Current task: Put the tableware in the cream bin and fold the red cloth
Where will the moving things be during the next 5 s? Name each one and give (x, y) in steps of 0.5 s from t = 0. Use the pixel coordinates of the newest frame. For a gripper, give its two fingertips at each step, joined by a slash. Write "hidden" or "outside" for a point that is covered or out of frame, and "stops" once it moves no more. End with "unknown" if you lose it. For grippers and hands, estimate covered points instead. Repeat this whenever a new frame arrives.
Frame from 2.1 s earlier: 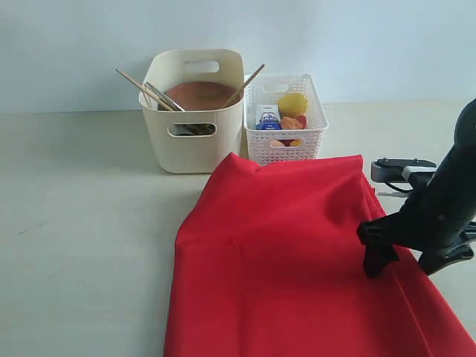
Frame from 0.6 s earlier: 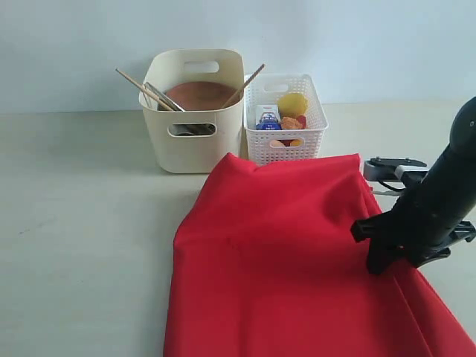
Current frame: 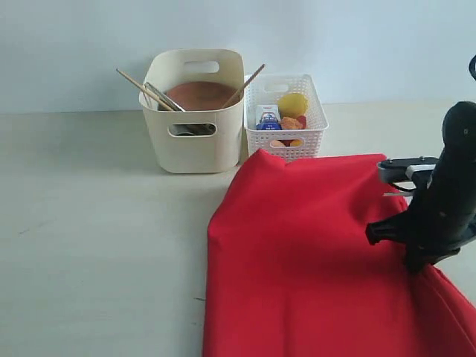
red cloth: (330, 263) (387, 260) (408, 254) (415, 247) (415, 245) (415, 245) (415, 245) (414, 237) (413, 223) (410, 199) (405, 167)
robot's right gripper: (417, 276)/(419, 276) outside outside outside outside (471, 167)/outside (435, 202)/(442, 203) (442, 217)/(445, 217) (430, 203)/(431, 203) (406, 167)/(407, 167) (387, 143)/(388, 143)

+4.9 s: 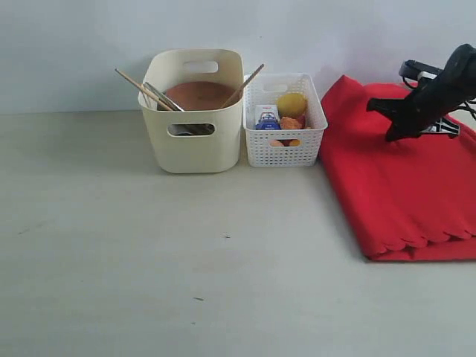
robot's right gripper: (388, 145)/(389, 145) (392, 138)/(393, 139) (443, 79)/(444, 79) outside outside stops

